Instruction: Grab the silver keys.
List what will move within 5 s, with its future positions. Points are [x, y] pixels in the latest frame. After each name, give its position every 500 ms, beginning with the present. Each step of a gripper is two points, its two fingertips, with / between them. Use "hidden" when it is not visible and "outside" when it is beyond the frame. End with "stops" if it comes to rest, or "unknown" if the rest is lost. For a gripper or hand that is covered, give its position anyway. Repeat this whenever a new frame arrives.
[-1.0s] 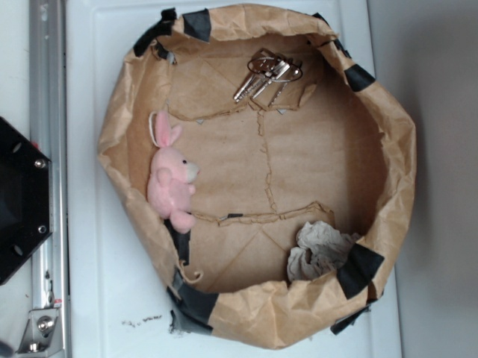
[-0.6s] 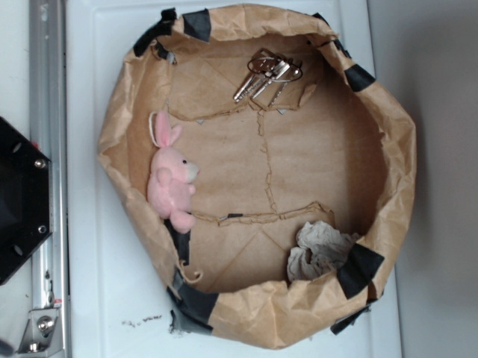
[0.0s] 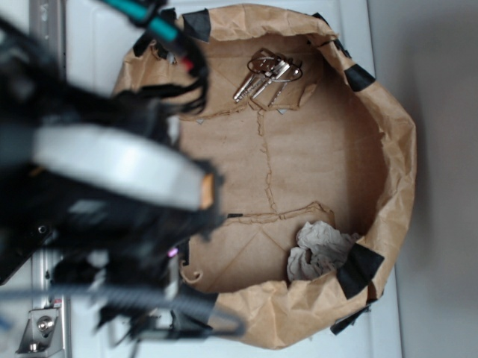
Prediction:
robot's right gripper: [163, 170]/[159, 270] [215, 122]/[218, 208] [213, 106]/[236, 182] [209, 105]/[232, 180] [225, 109]/[242, 184] [242, 116]/[243, 188] [272, 74]/[279, 145] [250, 76]/[251, 146] [244, 85]/[247, 153] [258, 73]/[260, 142] [264, 54]/[266, 122]

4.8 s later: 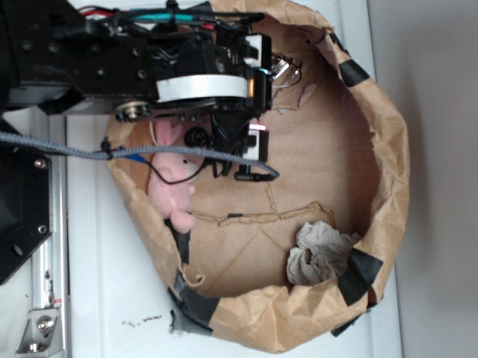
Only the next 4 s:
silver keys: [269, 76] [269, 76] [272, 76] [279, 76] [282, 77] [283, 77] hidden hidden hidden
robot's right gripper: [262, 66]/[262, 134] [263, 48]/[267, 114] [265, 53]/[268, 118] [273, 70]/[276, 117] [273, 86]/[275, 108] [270, 87]/[272, 104] [224, 124]/[227, 146] [240, 147]/[244, 168] [248, 157]/[252, 178]

